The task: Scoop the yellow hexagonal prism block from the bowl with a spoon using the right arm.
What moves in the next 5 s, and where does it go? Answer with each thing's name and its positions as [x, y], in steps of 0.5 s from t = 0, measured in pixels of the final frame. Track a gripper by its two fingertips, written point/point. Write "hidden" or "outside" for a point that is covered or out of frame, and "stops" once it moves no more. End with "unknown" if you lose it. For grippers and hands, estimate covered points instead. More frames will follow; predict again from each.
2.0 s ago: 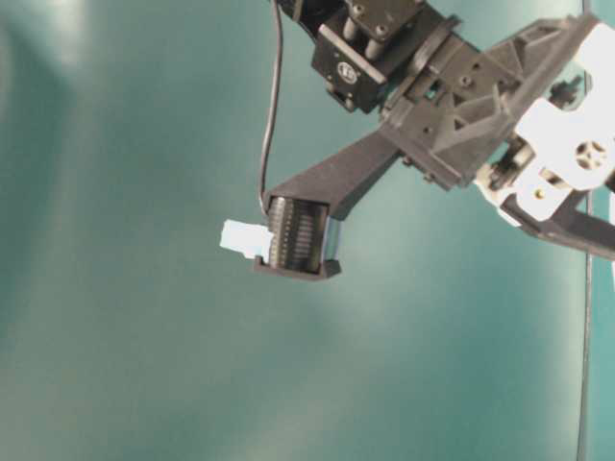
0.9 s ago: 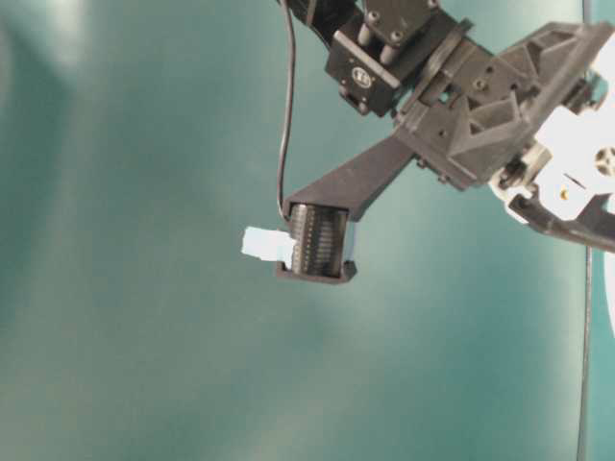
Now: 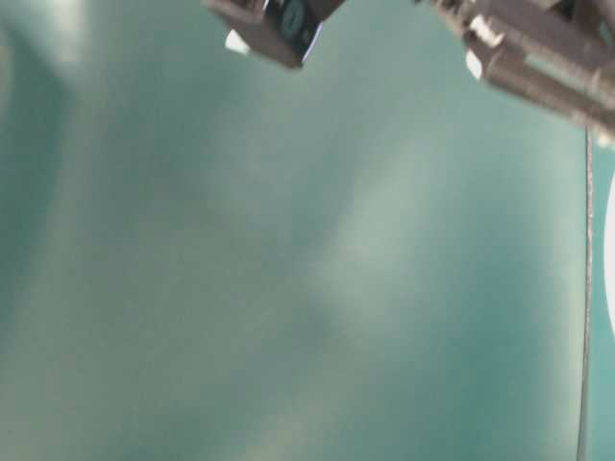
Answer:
red plastic spoon: hidden hidden hidden hidden hidden hidden hidden hidden hidden [603, 43] [583, 99]
robot's right gripper: outside outside outside outside outside outside outside outside outside outside/[584, 12] [528, 86]/[529, 94]

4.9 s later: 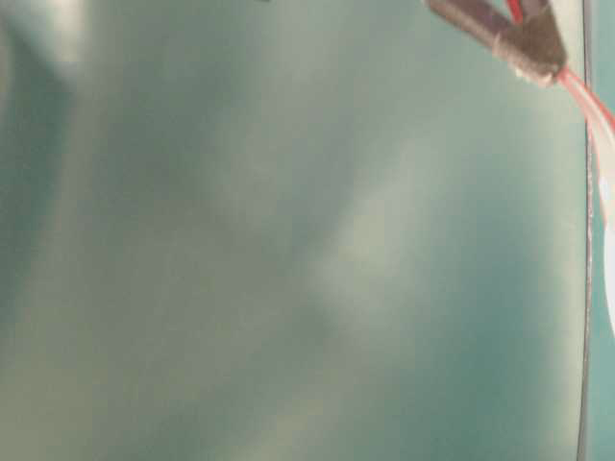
red plastic spoon: [579, 94] [594, 116] [609, 137] [613, 144] hidden [613, 192] [613, 215] [613, 230] [613, 224] [600, 207] [490, 197]
yellow hexagonal prism block: hidden hidden hidden hidden hidden hidden hidden hidden hidden [606, 286] [491, 281]
robot's right gripper: [531, 72]/[530, 84] [559, 117]/[558, 119] [597, 145]/[590, 144] [612, 139]/[605, 135] outside outside outside/[612, 216] [606, 244]/[596, 229] [600, 225]/[591, 210] [575, 199]/[568, 187] [449, 178]/[457, 171]

